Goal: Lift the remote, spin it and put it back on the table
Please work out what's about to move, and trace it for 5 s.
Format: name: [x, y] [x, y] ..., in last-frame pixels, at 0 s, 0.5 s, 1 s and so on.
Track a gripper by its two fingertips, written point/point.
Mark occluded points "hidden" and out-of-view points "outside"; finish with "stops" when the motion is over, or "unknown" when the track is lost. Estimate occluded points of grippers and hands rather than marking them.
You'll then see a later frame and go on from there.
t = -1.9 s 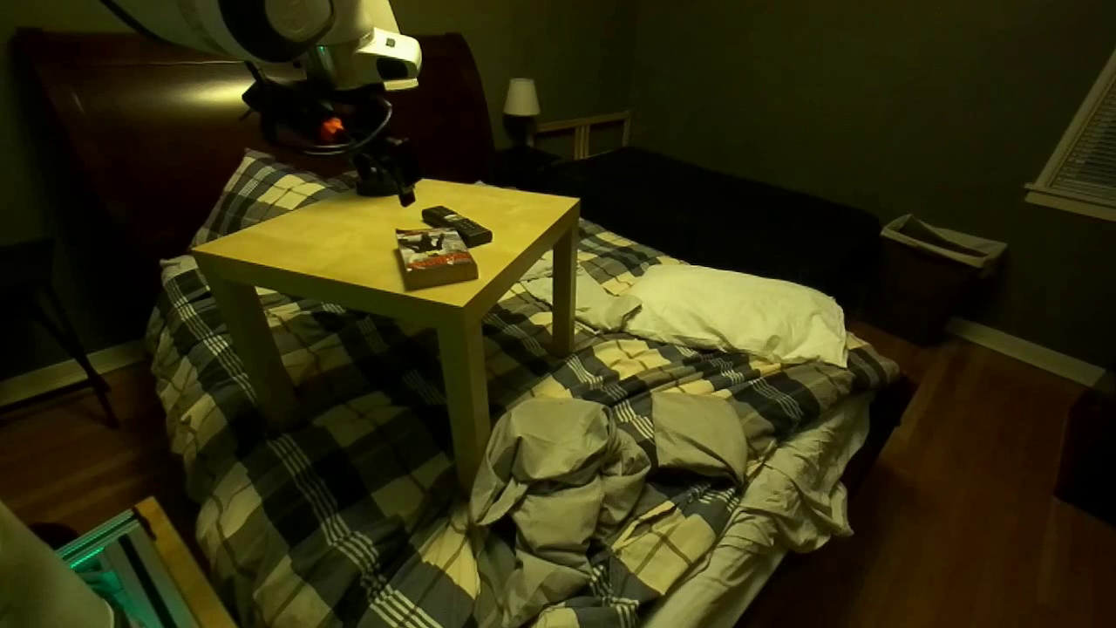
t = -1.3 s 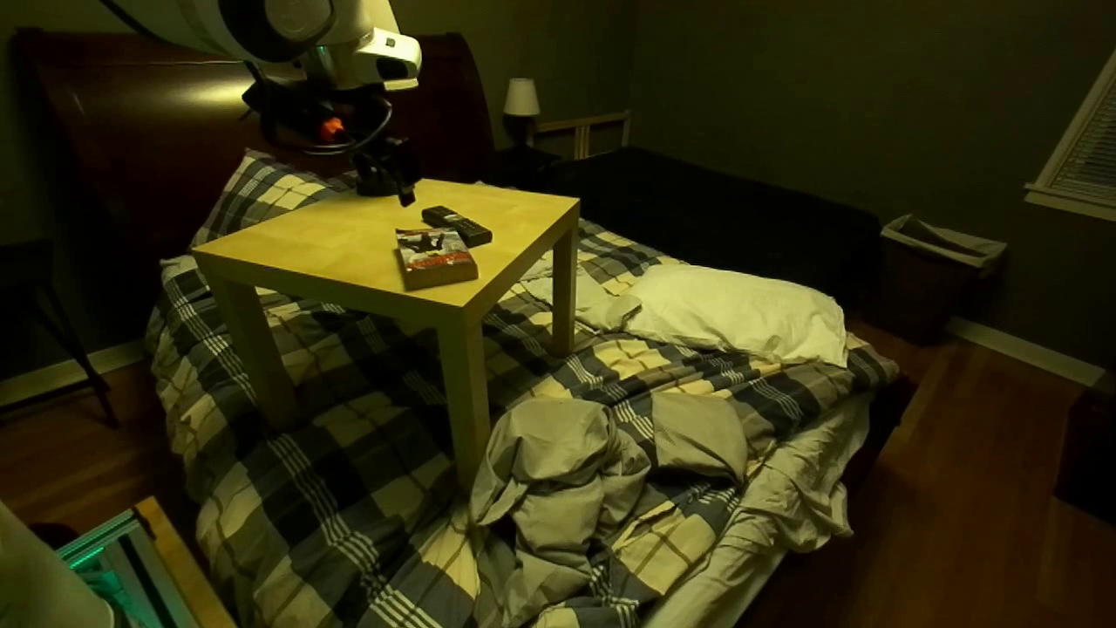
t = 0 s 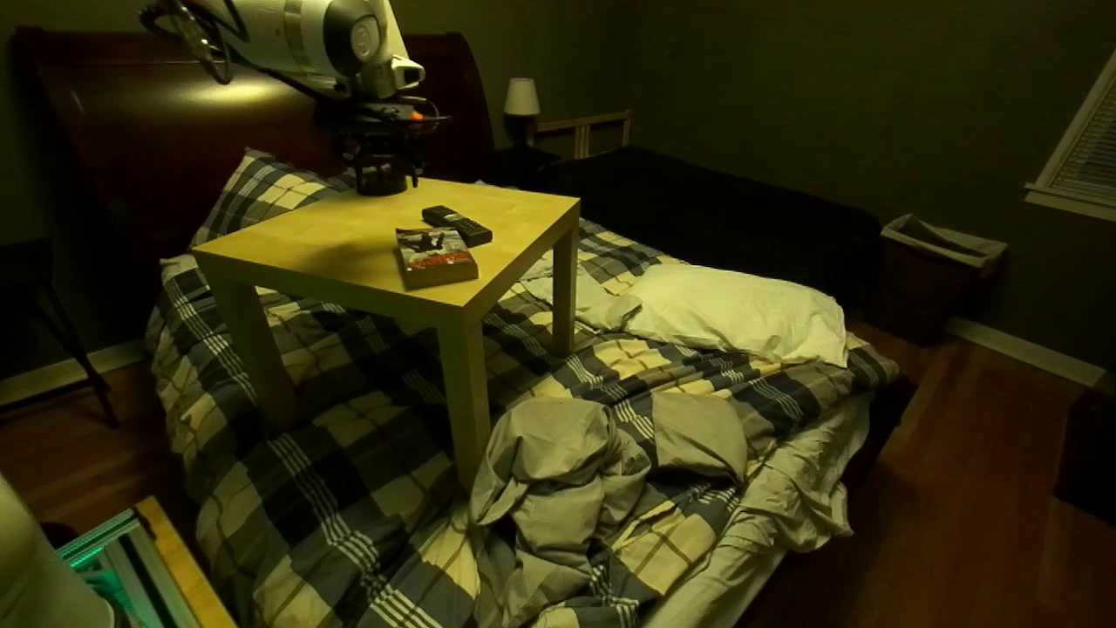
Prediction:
black remote control: [457, 225] [457, 225] [457, 225] [457, 225] [457, 225] [457, 225] [460, 224] [455, 215] [445, 185] [458, 173] [472, 171]
gripper: [415, 183]/[365, 183] [443, 184]/[396, 191] [446, 183]/[401, 190] [458, 179]/[417, 190] [468, 192]/[431, 205] [476, 205]/[442, 219] [480, 217]/[452, 229] [469, 220]/[448, 226] [461, 188]/[436, 190] [478, 168]/[453, 170] [491, 171]/[470, 173]

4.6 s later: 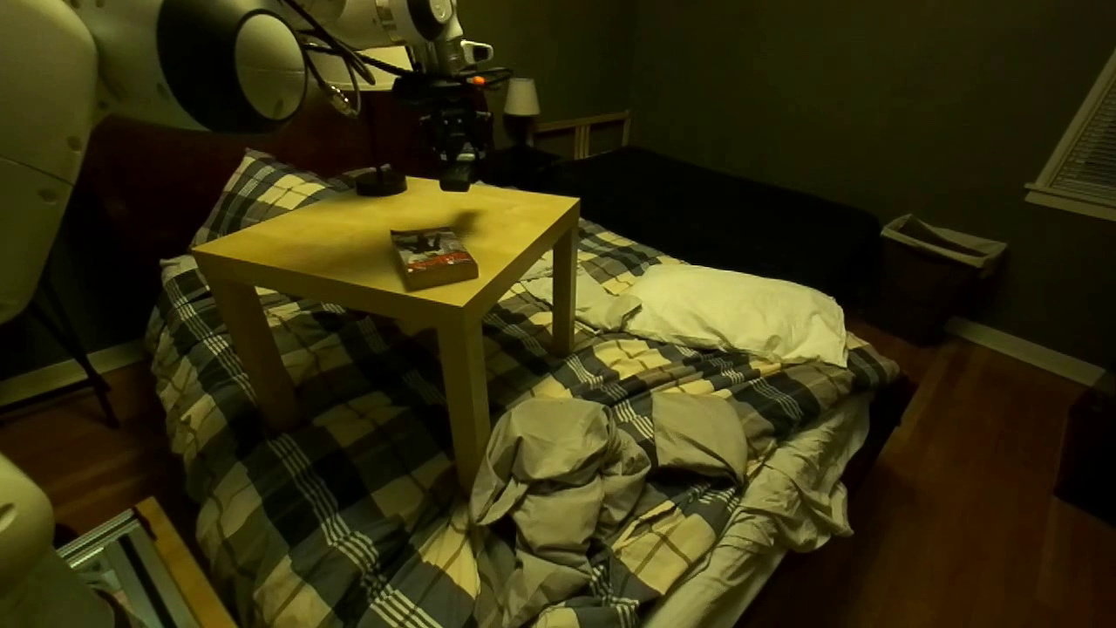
black remote control: [460, 171] [474, 171] [465, 171] [474, 157] [474, 163] [475, 174] [478, 184] [480, 194] [480, 203] [475, 206] [473, 214]
gripper: [482, 168]/[458, 170] [490, 174]/[470, 175] [477, 175]/[460, 170] [486, 164]/[470, 157] [490, 168]/[477, 162] [467, 186]/[461, 184] [455, 201]/[458, 196] [472, 202]/[481, 193] [473, 212]/[488, 206] [464, 211]/[482, 205] [462, 216]/[481, 211]

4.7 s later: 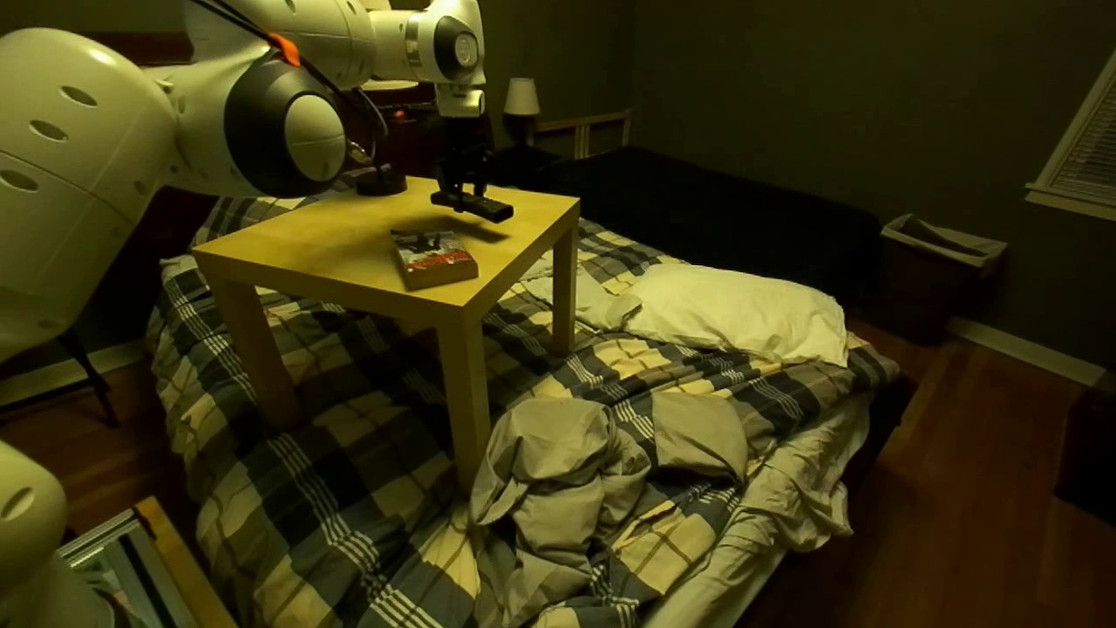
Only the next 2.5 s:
gripper: [462, 211]/[481, 205] [463, 221]/[482, 216] [460, 221]/[487, 212] [446, 188]/[470, 180] [461, 155]/[466, 149] [480, 154]/[465, 146]

